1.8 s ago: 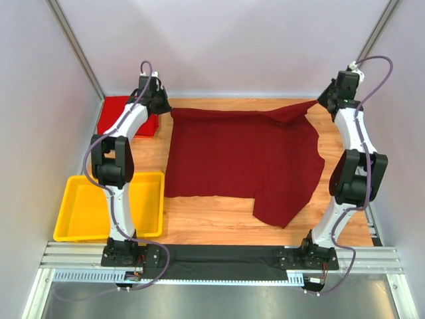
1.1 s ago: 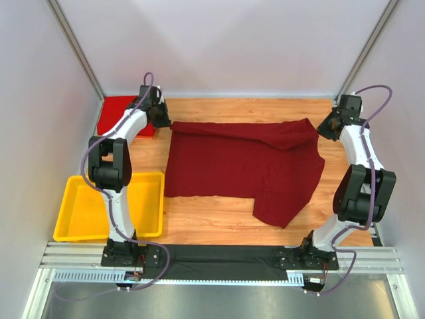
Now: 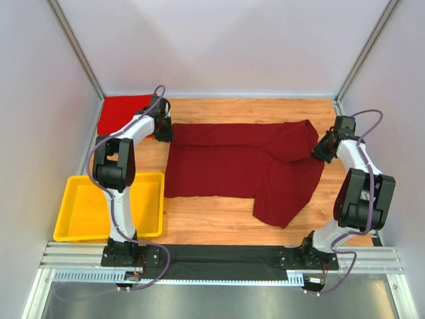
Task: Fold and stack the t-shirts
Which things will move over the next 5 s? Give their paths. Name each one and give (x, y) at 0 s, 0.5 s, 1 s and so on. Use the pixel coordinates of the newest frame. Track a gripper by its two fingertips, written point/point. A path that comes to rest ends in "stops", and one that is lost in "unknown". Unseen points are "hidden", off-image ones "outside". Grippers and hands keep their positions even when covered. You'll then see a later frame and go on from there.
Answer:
robot's left gripper: (170, 141)/(171, 141) (176, 135)/(181, 135) (180, 144)/(184, 143) (175, 133)/(181, 132) (195, 145)/(200, 144) (195, 139)/(200, 138) (195, 139)/(200, 138) (195, 139)/(200, 138) (195, 139)/(200, 138) (195, 137)/(200, 136) (189, 146)/(194, 145)
robot's right gripper: (312, 156)/(312, 156) (310, 157)/(310, 157) (311, 158)/(311, 158) (314, 156)/(318, 159) (293, 161)/(301, 166) (279, 158)/(290, 166) (277, 154)/(288, 163) (274, 150)/(286, 158) (280, 135)/(288, 139) (279, 156)/(282, 157) (279, 158)/(284, 159)

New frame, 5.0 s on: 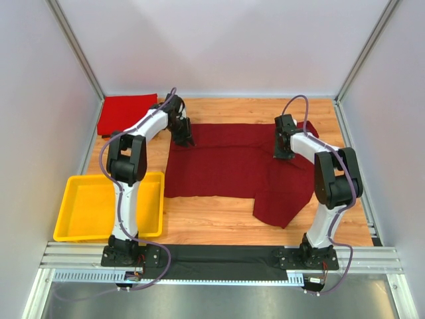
robot's left gripper: (189, 147)/(194, 145) (188, 148)/(193, 147) (188, 148)/(193, 146) (188, 147)/(193, 146) (189, 143)/(195, 141) (208, 150)/(213, 148) (219, 153)/(224, 152) (210, 143)/(216, 142) (192, 141)/(198, 139) stops
robot's right gripper: (279, 158)/(284, 159) (281, 157)/(282, 157) (280, 155)/(280, 155) (275, 160)/(275, 160) (288, 158)/(295, 161) (299, 164)/(305, 168) (299, 167)/(300, 168) (300, 169)/(300, 169) (301, 170)/(301, 170) (300, 179)/(300, 179) (308, 156)/(314, 162)

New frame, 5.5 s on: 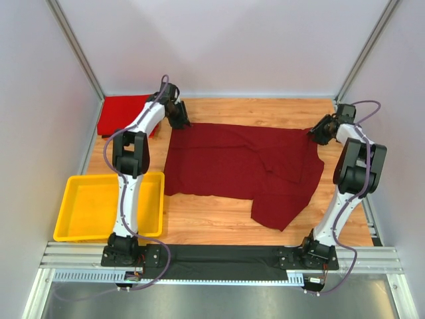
robot's left gripper: (185, 129)/(191, 126) (182, 129)/(188, 126) (182, 129)/(187, 126) (182, 127)/(188, 124) (173, 135)/(179, 132) (171, 139)/(178, 137) (171, 140)/(178, 137) (171, 140)/(178, 137) (171, 140)/(177, 138) (175, 137)/(182, 135) (182, 136)/(188, 133)
robot's right gripper: (308, 134)/(313, 139) (311, 137)/(312, 137) (313, 136)/(313, 136) (311, 130)/(314, 132) (261, 155)/(262, 155) (267, 165)/(269, 164) (267, 165)/(269, 164) (267, 164)/(267, 164) (260, 163)/(260, 163) (270, 159)/(274, 160) (302, 138)/(305, 140)

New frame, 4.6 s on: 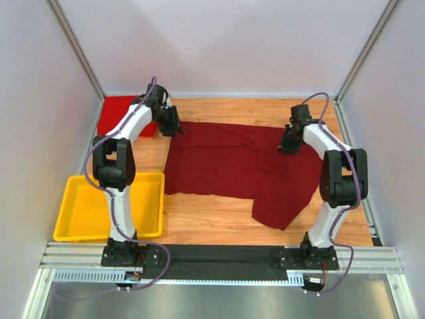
dark red t-shirt: (247, 167) (248, 165) (248, 158) (248, 158) (248, 158) (248, 158) (248, 158) (248, 158) (249, 158) (249, 155) (250, 150)
robot's left gripper: (178, 136)/(184, 133) (182, 133)/(187, 131) (179, 128)/(186, 126) (174, 139)/(182, 137) (169, 176)/(177, 173) (173, 175)/(182, 171) (171, 182)/(179, 177) (168, 186)/(175, 180) (171, 182)/(171, 182) (171, 172)/(171, 172) (171, 157)/(171, 157)
robot's right gripper: (279, 152)/(283, 153) (305, 133)/(308, 134) (306, 123)/(311, 125) (305, 167)/(313, 174) (297, 197)/(305, 207) (297, 200)/(302, 206) (296, 197)/(301, 203) (297, 197)/(302, 203) (299, 201)/(300, 202) (303, 192)/(303, 192) (306, 175)/(306, 175)

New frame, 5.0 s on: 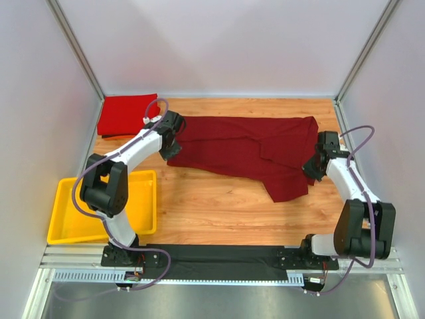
dark red t-shirt: (250, 150) (249, 146) (249, 146) (249, 145) (249, 145) (249, 145) (249, 145) (249, 145) (248, 145) stops
robot's left gripper: (171, 157)/(171, 157) (170, 150)/(170, 150) (172, 152)/(172, 152) (173, 152)/(173, 152) (173, 152)/(173, 152) (174, 152)/(174, 152) (174, 153)/(174, 153) (174, 153)/(174, 153) (175, 152)/(175, 152) (173, 147)/(173, 147) (173, 143)/(173, 143)
robot's right gripper: (306, 175)/(306, 175) (301, 158)/(302, 159) (307, 160)/(312, 164) (303, 171)/(307, 179) (303, 165)/(305, 172) (305, 161)/(306, 168) (305, 160)/(306, 168) (304, 159)/(304, 167) (303, 165)/(303, 165) (316, 139)/(316, 139) (311, 135)/(311, 135)

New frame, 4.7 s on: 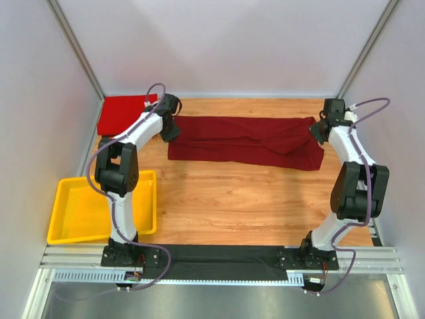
robot's left gripper: (173, 140)/(173, 140) (174, 146)/(174, 146) (174, 143)/(174, 143) (174, 144)/(175, 143) (170, 139)/(173, 138) (176, 149)/(179, 148) (173, 153)/(176, 152) stops
robot's right gripper: (315, 135)/(315, 135) (310, 136)/(310, 136) (310, 136)/(310, 136) (311, 134)/(311, 134) (309, 134)/(309, 134) (309, 133)/(309, 133) (309, 125)/(309, 125) (305, 125)/(305, 125) (303, 125)/(303, 125) (302, 119)/(302, 119) (300, 121)/(300, 121)

